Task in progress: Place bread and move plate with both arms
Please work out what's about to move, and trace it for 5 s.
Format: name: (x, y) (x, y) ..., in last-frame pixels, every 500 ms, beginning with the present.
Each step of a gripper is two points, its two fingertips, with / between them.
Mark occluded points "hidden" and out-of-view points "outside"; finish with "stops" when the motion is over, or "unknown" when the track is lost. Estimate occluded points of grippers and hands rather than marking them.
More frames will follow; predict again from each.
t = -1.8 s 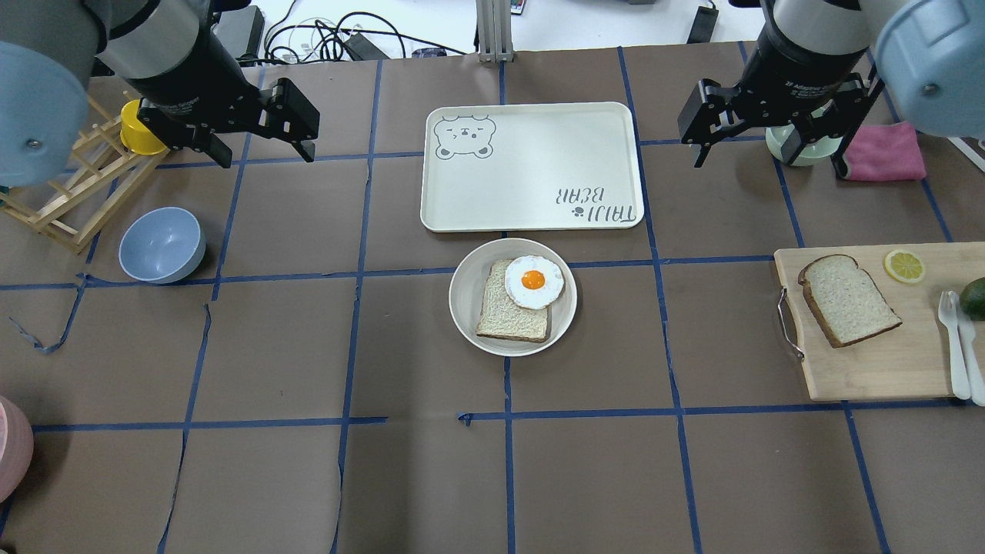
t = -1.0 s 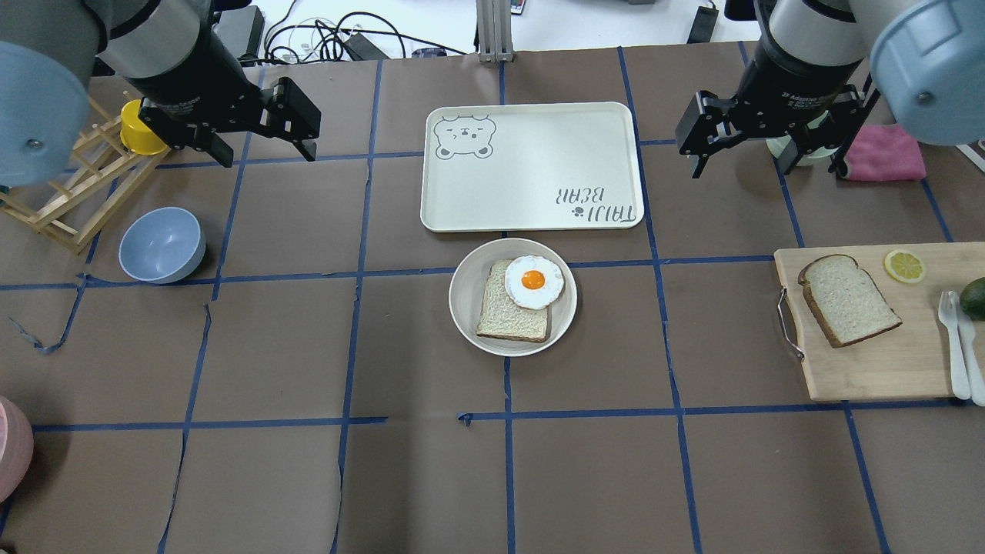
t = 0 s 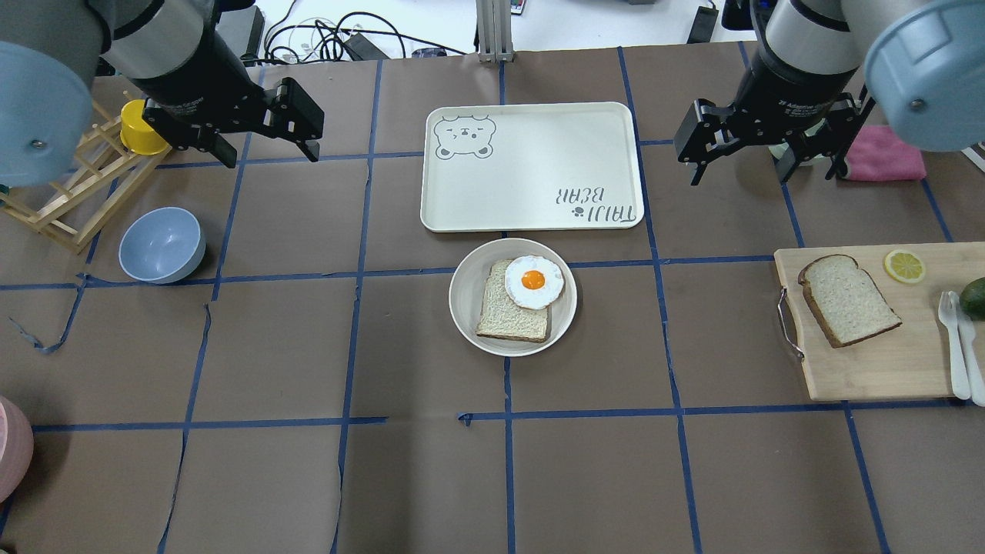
robot's right gripper: (696, 178)/(776, 176) (696, 180)/(776, 178) (697, 184)/(777, 182) (746, 170)/(827, 179) (784, 210)/(858, 227) (795, 224)/(863, 239) (791, 240)/(845, 252) (786, 253)/(835, 264) (787, 261)/(832, 270) (791, 263)/(834, 272) (797, 271)/(823, 277)

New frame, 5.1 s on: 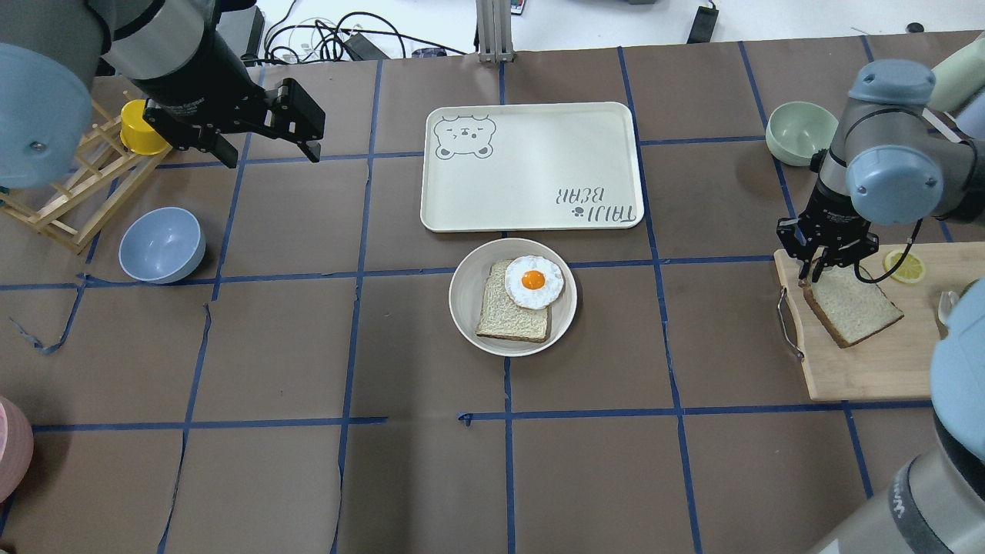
bread slice with dark crust: (851, 302) (854, 302) (852, 292) (844, 249) (721, 236) (625, 237) (551, 247) (523, 265) (520, 288) (520, 294) (512, 285)
robot's right gripper: (800, 274)/(818, 278) (809, 275)/(813, 276) (826, 261)/(830, 262) (821, 214)/(825, 214) (693, 188)/(696, 190) (590, 198)/(593, 200) (533, 198)/(534, 200) (520, 228)/(521, 230) (515, 243)/(516, 245) (518, 254)/(519, 256) (515, 236)/(520, 243)

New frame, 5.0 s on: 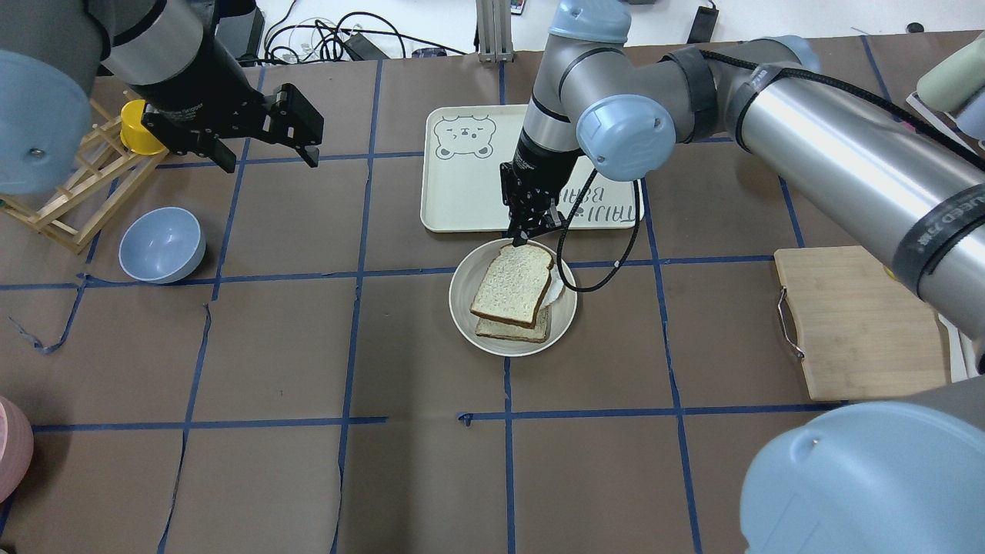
bread slice with dark crust: (512, 285) (509, 286) (508, 286) (508, 286) (508, 286) (508, 286) (508, 286) (508, 286) (506, 285) (514, 273) (524, 253)
round white plate: (512, 297) (512, 297) (512, 297) (512, 297) (512, 297) (512, 297) (512, 297) (512, 297) (510, 296) (520, 285) (529, 266)
pale bread slice: (514, 302) (514, 302) (514, 302) (514, 302) (514, 302) (514, 302) (514, 302) (514, 302) (512, 300) (522, 290) (533, 272)
fried egg: (532, 282) (532, 282) (532, 282) (532, 282) (532, 282) (532, 282) (532, 282) (532, 282) (531, 282) (536, 268) (543, 248)
robot's left gripper: (237, 167)/(313, 160) (238, 167)/(313, 160) (241, 170)/(316, 163) (269, 184)/(340, 174) (353, 211)/(417, 201) (391, 249)/(447, 239) (413, 270)/(466, 259) (429, 283)/(473, 274) (440, 284)/(467, 279) (459, 285)/(464, 284) (471, 276)/(474, 275)
robot's right gripper: (515, 236)/(520, 244) (515, 219)/(530, 240) (587, 171)/(638, 199) (659, 154)/(727, 178) (672, 154)/(747, 162) (681, 169)/(759, 171) stops

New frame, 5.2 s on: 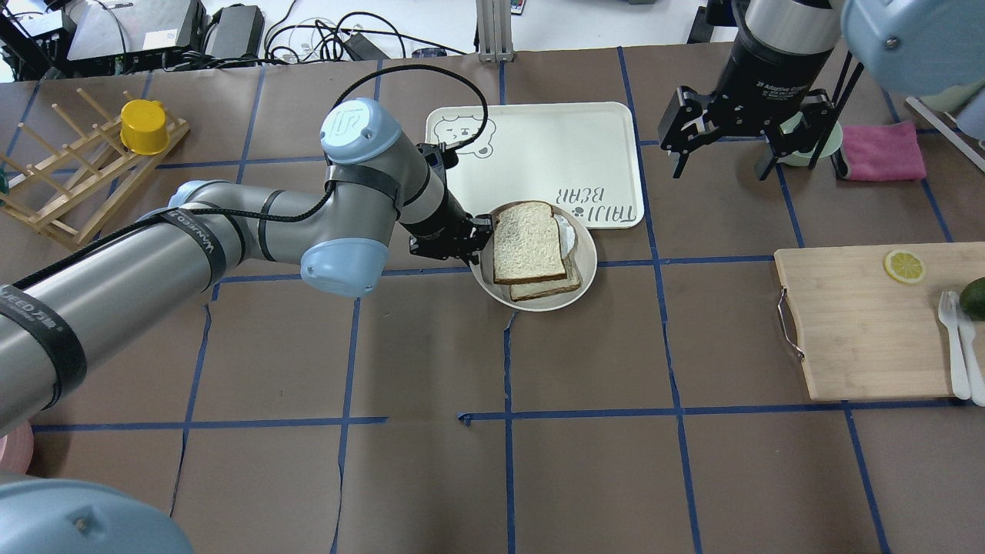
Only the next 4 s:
bread slice with dark crust: (528, 243) (527, 197) (527, 151) stops
round white plate: (532, 255) (533, 208) (534, 161) stops
pale bread slice: (537, 262) (538, 214) (539, 167) stops
fried egg: (546, 237) (546, 191) (546, 145) stops
robot's left gripper: (473, 260)/(475, 259) (470, 200)/(472, 199) (477, 163)/(479, 162) (482, 159)/(484, 158) (463, 157)/(486, 149) (403, 139)/(454, 133) (329, 140)/(396, 140) (264, 151)/(340, 147) (261, 155)/(336, 151)

